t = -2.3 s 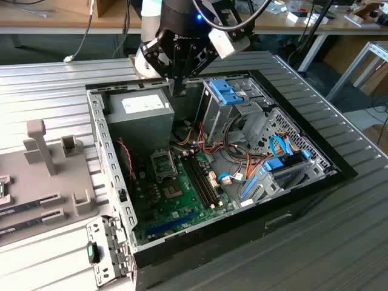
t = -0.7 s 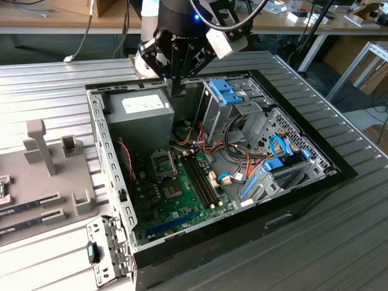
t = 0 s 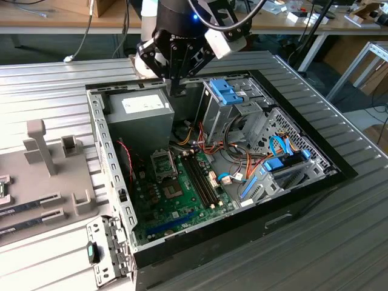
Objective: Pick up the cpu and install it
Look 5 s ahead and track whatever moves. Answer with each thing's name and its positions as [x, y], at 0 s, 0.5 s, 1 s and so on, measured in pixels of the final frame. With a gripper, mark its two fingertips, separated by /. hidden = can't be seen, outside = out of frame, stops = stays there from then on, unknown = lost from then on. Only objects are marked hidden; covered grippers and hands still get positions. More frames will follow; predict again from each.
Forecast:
gripper: [172, 92]/[172, 92] [172, 92]/[171, 92] [171, 92]/[170, 92] [170, 92]/[170, 92] [170, 92]/[169, 92] [169, 92]/[168, 92] [168, 92]/[167, 92] [167, 92]/[167, 92] stops

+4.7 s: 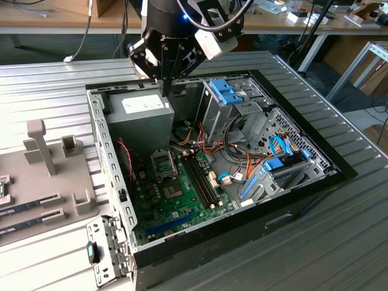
gripper: [165, 93]/[164, 93] [164, 93]/[163, 93] [163, 93]/[162, 93] [161, 93]/[161, 93] [160, 93]/[160, 93] [159, 93]/[159, 93] [157, 94]/[157, 94] [155, 94]/[154, 94] [152, 94]/[152, 94] [150, 94]/[150, 95] [148, 95]/[148, 95]

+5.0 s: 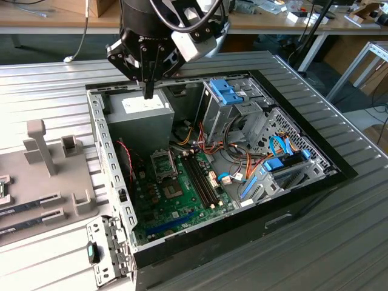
gripper: [148, 95]/[148, 95] [146, 95]/[146, 95] [144, 95]/[143, 95] [141, 96]/[141, 96] [139, 96]/[139, 96] [137, 96]/[137, 96] [135, 96]/[135, 96] [132, 97]/[132, 97] [130, 97]/[129, 97] [127, 97]/[127, 97] [124, 98]/[124, 98]

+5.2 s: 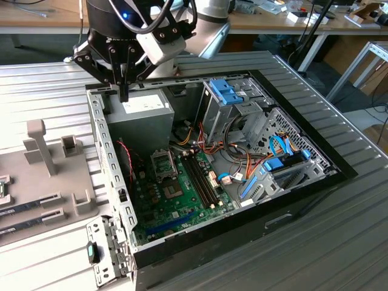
gripper: [123, 98]/[123, 98] [120, 98]/[119, 98] [117, 99]/[117, 99] [114, 99]/[114, 99] [111, 99]/[111, 99] [108, 100]/[108, 100] [104, 100]/[104, 100] [101, 101]/[101, 101] [98, 101]/[97, 101] [94, 101]/[94, 102] [91, 102]/[91, 102]

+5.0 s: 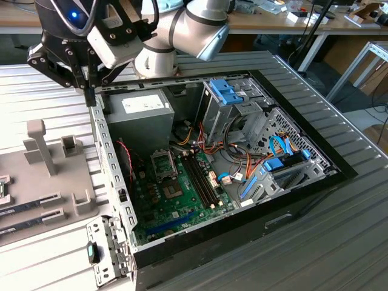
gripper: [91, 102]/[91, 102] [87, 102]/[86, 102] [82, 103]/[82, 103] [78, 104]/[77, 104] [74, 104]/[73, 104] [69, 105]/[69, 105] [65, 105]/[65, 105] [63, 105]/[63, 105] [60, 106]/[59, 106] [56, 106]/[56, 106] [53, 107]/[52, 107]

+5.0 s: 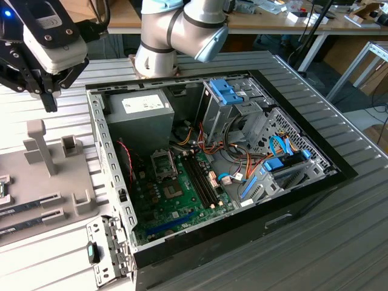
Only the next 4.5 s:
gripper: [53, 107]/[52, 107] [49, 107]/[48, 107] [46, 108]/[45, 108] [42, 108]/[41, 108] [38, 108]/[37, 109] [35, 109]/[34, 109] [31, 109]/[31, 109] [28, 110]/[27, 110] [24, 110]/[23, 110] [18, 111]/[18, 111]

